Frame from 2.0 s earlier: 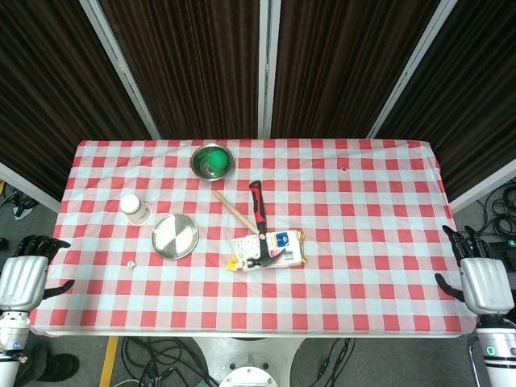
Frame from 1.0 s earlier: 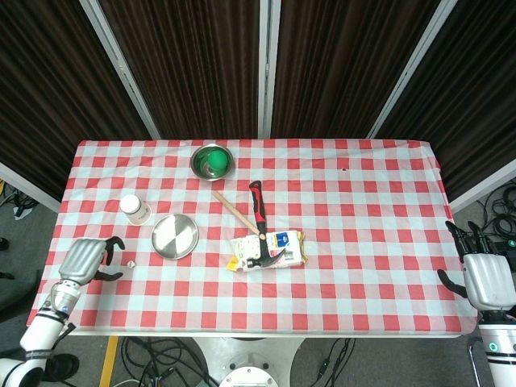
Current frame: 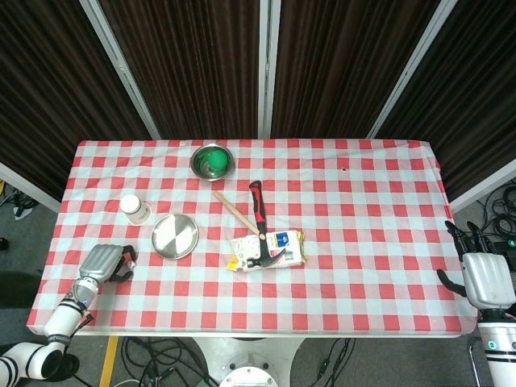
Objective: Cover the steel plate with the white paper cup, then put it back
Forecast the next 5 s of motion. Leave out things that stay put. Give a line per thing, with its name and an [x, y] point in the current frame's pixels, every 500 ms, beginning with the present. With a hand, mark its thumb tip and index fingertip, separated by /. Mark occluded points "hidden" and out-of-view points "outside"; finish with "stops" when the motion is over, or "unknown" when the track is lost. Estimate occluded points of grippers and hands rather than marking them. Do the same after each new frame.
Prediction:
small white die: [131, 264] [133, 262] [155, 250] [174, 243] [175, 244] [175, 244] [175, 244] [175, 244] [175, 244] [175, 244] hidden
white paper cup: [135, 210] [135, 210] [135, 210] [135, 210] [135, 210] [135, 210] [135, 210] [136, 209] [146, 214] [164, 226] [172, 235]
left robot hand: [131, 273]/[134, 260] [133, 267]/[135, 257] [154, 255]/[157, 245] [167, 246]/[171, 228] [144, 237]/[144, 209] [125, 226]/[115, 196] [135, 221]/[124, 192] [141, 216]/[132, 194] [147, 219]/[141, 198] [165, 234]/[163, 212] [175, 246]/[176, 224]
right robot hand: [438, 270]/[446, 222] [438, 271]/[447, 223] [441, 272]/[450, 223] [443, 271]/[452, 223] [445, 270]/[454, 222] [449, 268]/[459, 219] [449, 267]/[460, 218] [448, 268]/[459, 219] [445, 268]/[455, 219] stops

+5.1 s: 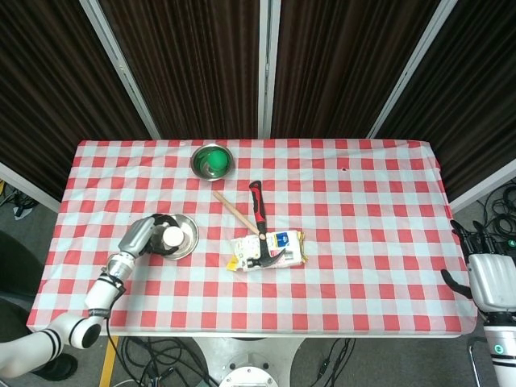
white paper cup: [174, 237] [169, 227] [170, 231] [171, 233] [167, 229] [169, 232] [170, 237] [168, 231] [165, 228] [169, 233] [172, 239]
left robot hand: [177, 248]/[178, 227] [169, 235]/[168, 213] [172, 239]/[171, 217] [174, 243]/[173, 221] [169, 237]/[166, 215] [171, 240]/[169, 219] [173, 247]/[173, 224] [170, 239]/[167, 217] [166, 235]/[164, 214] [171, 240]/[169, 219] [176, 250]/[177, 228]
right robot hand: [442, 270]/[451, 221] [439, 273]/[447, 223] [439, 273]/[447, 223] [438, 273]/[445, 224] stops

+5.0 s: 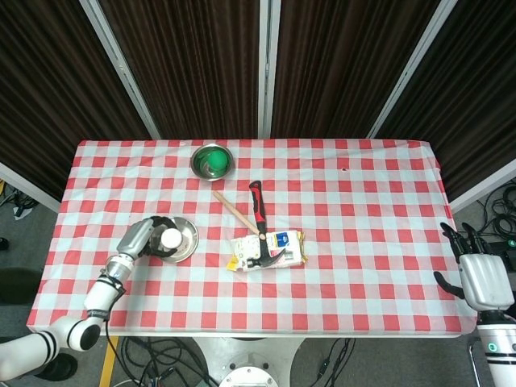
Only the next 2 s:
white paper cup: [172, 239] [162, 223] [147, 209] [139, 204] [139, 203]
left robot hand: [176, 250]/[177, 228] [163, 230]/[160, 209] [149, 216]/[144, 195] [124, 222]/[116, 196] [94, 241]/[85, 205]

